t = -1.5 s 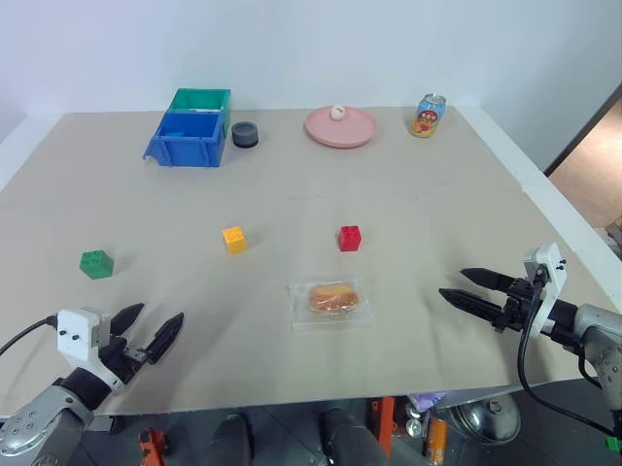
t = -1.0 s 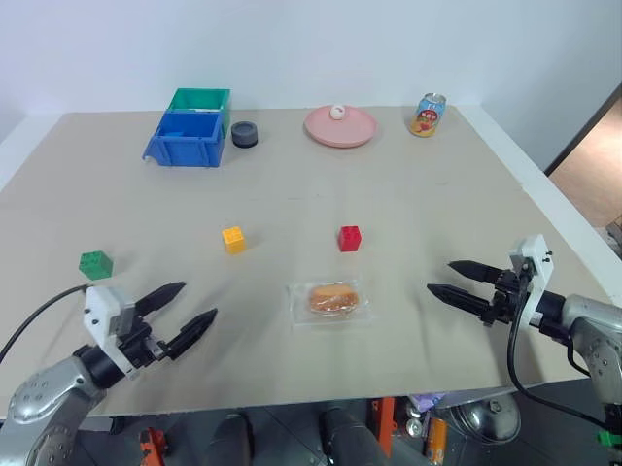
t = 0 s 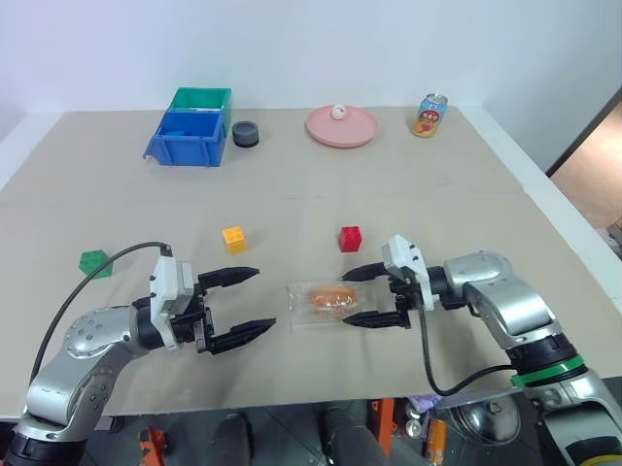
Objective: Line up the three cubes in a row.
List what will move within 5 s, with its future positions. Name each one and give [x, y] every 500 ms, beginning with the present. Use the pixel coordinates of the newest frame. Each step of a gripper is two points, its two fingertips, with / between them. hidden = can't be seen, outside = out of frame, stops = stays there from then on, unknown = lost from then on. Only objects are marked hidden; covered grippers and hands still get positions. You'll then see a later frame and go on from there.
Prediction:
bread bun in clear wrapper: [330, 302] [382, 278] [434, 253] [492, 223] [489, 215] [491, 223] [498, 226] stops
left gripper: [259, 271]/[276, 319] [272, 271]/[287, 321] [285, 271]/[298, 322] [294, 259]/[311, 306] [289, 251]/[311, 291] [278, 253]/[304, 289] [259, 262]/[288, 296] [260, 259]/[289, 292] [259, 257]/[289, 290] [255, 259]/[284, 291] [252, 260]/[281, 292]
right gripper: [341, 278]/[342, 320] [396, 260]/[396, 288] [450, 243]/[449, 255] [504, 223]/[502, 228] [498, 204]/[486, 207] [477, 204]/[455, 207] [406, 230]/[386, 249] [386, 249]/[362, 265] [370, 255]/[344, 266] [361, 244]/[332, 255] [358, 238]/[330, 248]

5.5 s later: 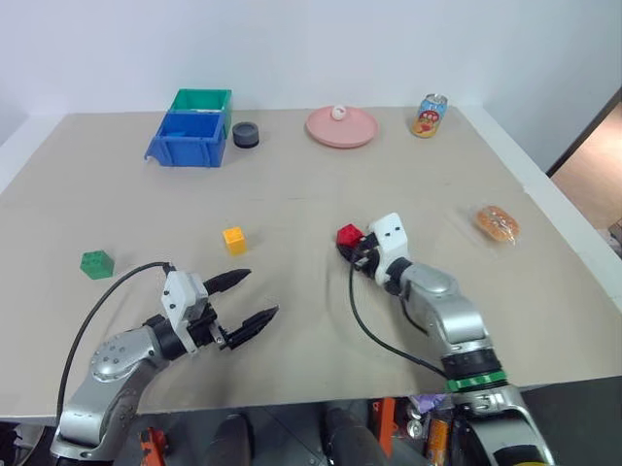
red cube: [350, 237] [374, 259] [348, 286] [349, 295] [350, 298] [352, 297] stops
left gripper: [251, 271]/[278, 308] [245, 268]/[267, 308] [225, 269]/[248, 310] [218, 271]/[242, 310] [218, 265]/[243, 304] [217, 259]/[243, 298] [207, 258]/[233, 289] [160, 270]/[195, 272] [86, 315]/[133, 293] [60, 301]/[112, 281] [65, 282]/[112, 269]
right gripper: [362, 237]/[336, 244] [380, 254]/[364, 274] [354, 275]/[342, 302] [354, 283]/[342, 310] [354, 285]/[343, 313] [356, 282]/[350, 314] [382, 257]/[384, 290] [407, 171]/[388, 198] [363, 185]/[345, 211] [333, 209]/[328, 245] [333, 208]/[327, 245]

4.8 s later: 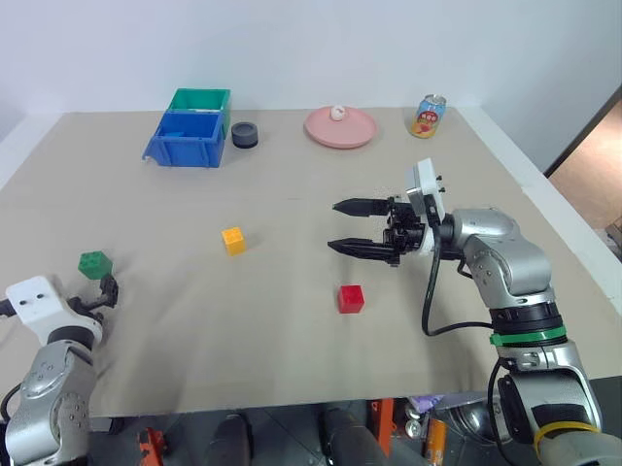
green cube: [96, 265] [100, 262] [129, 254] [193, 251] [253, 276] [277, 293] [285, 299] [290, 302] stops
left gripper: [55, 289]/[109, 274] [80, 271]/[117, 263] [116, 258]/[144, 252] [183, 251]/[209, 257] [248, 269]/[267, 288] [275, 284]/[288, 308] [284, 287]/[294, 313] [290, 288]/[298, 316] [296, 289]/[299, 320] [302, 288]/[301, 325] [299, 284]/[298, 329]
right gripper: [332, 207]/[328, 243] [333, 210]/[327, 248] [335, 210]/[328, 248] [354, 224]/[354, 265] [367, 248]/[373, 294] [377, 261]/[381, 307] [391, 267]/[393, 311] [398, 270]/[400, 312] [396, 269]/[398, 312] [395, 268]/[397, 311] [395, 263]/[397, 306]

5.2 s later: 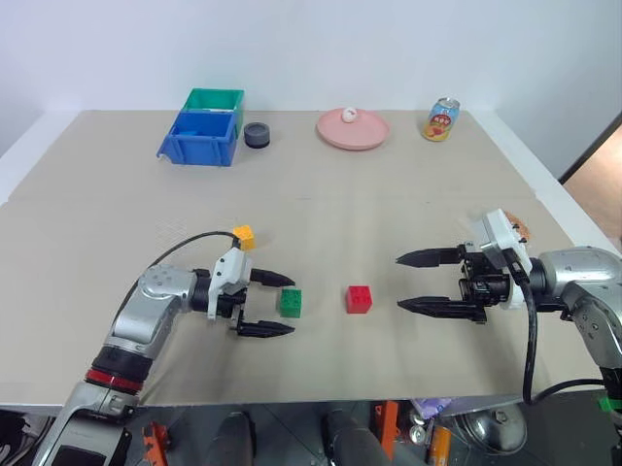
yellow cube: [234, 240] [234, 240] [234, 240] [234, 240] [234, 240] [244, 235] [244, 240] [245, 252] [244, 293] [246, 295] [240, 303]
left gripper: [295, 283]/[294, 329] [243, 205]/[265, 242] [195, 243]/[229, 255] [203, 249]/[237, 259] [216, 236]/[247, 249] [228, 229]/[254, 243] [234, 237]/[254, 250] [239, 249]/[252, 263] [240, 285]/[249, 308] [242, 285]/[250, 309] [236, 294]/[242, 317]
right gripper: [396, 260]/[397, 303] [392, 262]/[395, 304] [372, 237]/[366, 279] [366, 246]/[361, 284] [368, 246]/[361, 284] [369, 245]/[362, 284] [371, 243]/[363, 282] [371, 238]/[365, 279] [373, 235]/[368, 278] [375, 239]/[370, 280] [373, 243]/[369, 283]

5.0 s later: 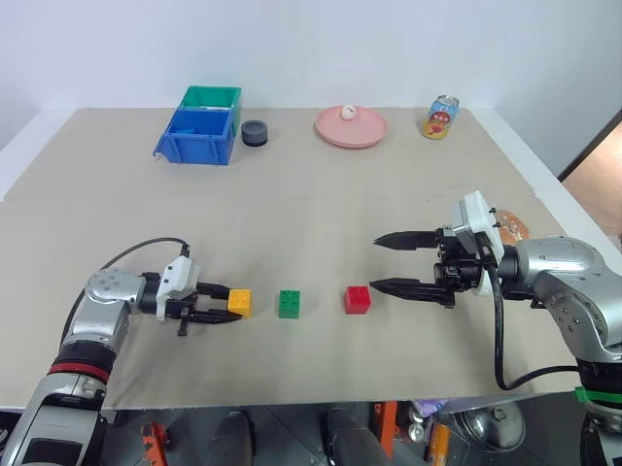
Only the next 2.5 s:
left gripper: [236, 294]/[242, 317] [234, 295]/[240, 317] [240, 290]/[241, 326] [245, 287]/[239, 336] [205, 215]/[225, 252] [156, 228]/[194, 232]
right gripper: [373, 243]/[369, 283] [373, 241]/[369, 282] [374, 239]/[370, 280] [375, 233]/[371, 275] [379, 229]/[373, 268] [390, 212]/[374, 242]

